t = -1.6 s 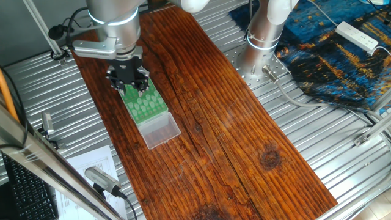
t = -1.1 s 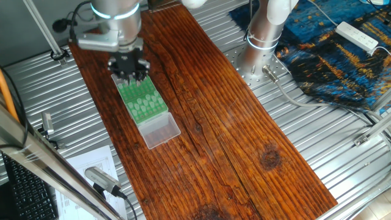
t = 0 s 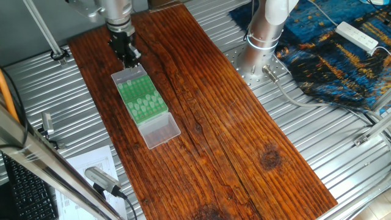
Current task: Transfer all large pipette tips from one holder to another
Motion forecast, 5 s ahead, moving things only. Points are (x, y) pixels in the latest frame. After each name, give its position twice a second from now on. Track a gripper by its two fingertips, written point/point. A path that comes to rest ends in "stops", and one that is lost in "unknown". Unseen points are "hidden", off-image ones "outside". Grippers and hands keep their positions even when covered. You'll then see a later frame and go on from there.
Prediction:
translucent large pipette tip: (131, 90) (131, 90) (131, 90) (131, 90) (131, 90) (131, 90) (131, 90) (131, 90) (131, 88) (130, 85) (130, 80)
gripper: (131, 70)/(127, 67) (129, 76)/(126, 73) (129, 80)/(126, 77) (131, 82)/(128, 79) (133, 84)/(127, 78) (132, 85)/(129, 81) (132, 85)/(129, 82) (132, 85)/(129, 82) (131, 83)/(129, 81) (130, 77)/(128, 76) (129, 70)/(127, 69)

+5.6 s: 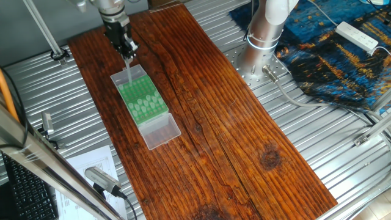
translucent large pipette tip: (129, 71) (131, 68) (136, 70) (147, 92) (159, 102) (159, 99) (160, 96) (160, 94) stops
gripper: (128, 60)/(127, 59) (131, 56)/(129, 55) (136, 57)/(134, 56) (146, 82)/(143, 81) (158, 92)/(155, 91) (164, 88)/(162, 87) (164, 85)/(161, 84) stops

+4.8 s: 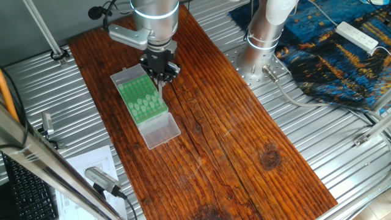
translucent large pipette tip: (161, 94) (160, 93) (160, 93) (159, 94) (159, 111) stops
gripper: (161, 83)/(159, 82) (161, 83)/(159, 82) (161, 84)/(159, 83) (161, 84)/(159, 83) (162, 87)/(157, 85) (160, 85)/(154, 83) (148, 77)/(142, 75) (138, 76)/(133, 74) (125, 79)/(120, 77) (125, 82)/(121, 80) (124, 85)/(121, 82)

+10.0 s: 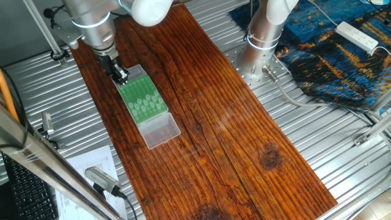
translucent large pipette tip: (123, 94) (123, 94) (123, 94) (123, 94) (123, 94) (124, 92) (124, 89) (124, 86) (125, 83) stops
gripper: (122, 86)/(118, 84) (122, 88)/(119, 85) (122, 88)/(119, 85) (122, 89)/(119, 86) (121, 88)/(119, 87) (122, 85)/(120, 84) (123, 81)/(121, 80) (121, 77)/(120, 76) (122, 75)/(120, 74) stops

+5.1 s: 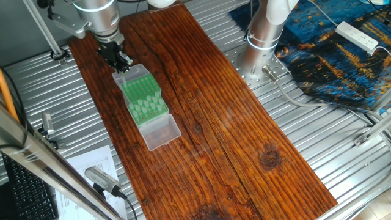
translucent large pipette tip: (125, 82) (125, 82) (125, 82) (125, 82) (125, 82) (124, 82) (121, 83) (117, 84) (116, 82) (117, 78) (119, 76)
gripper: (122, 74)/(120, 73) (123, 74)/(120, 73) (122, 75)/(119, 74) (122, 75)/(120, 74) (122, 74)/(120, 74) (122, 75)/(120, 74) (118, 74)/(116, 73) (110, 75)/(108, 74) (110, 72)/(108, 72) (111, 70)/(109, 69) (112, 68)/(109, 67)

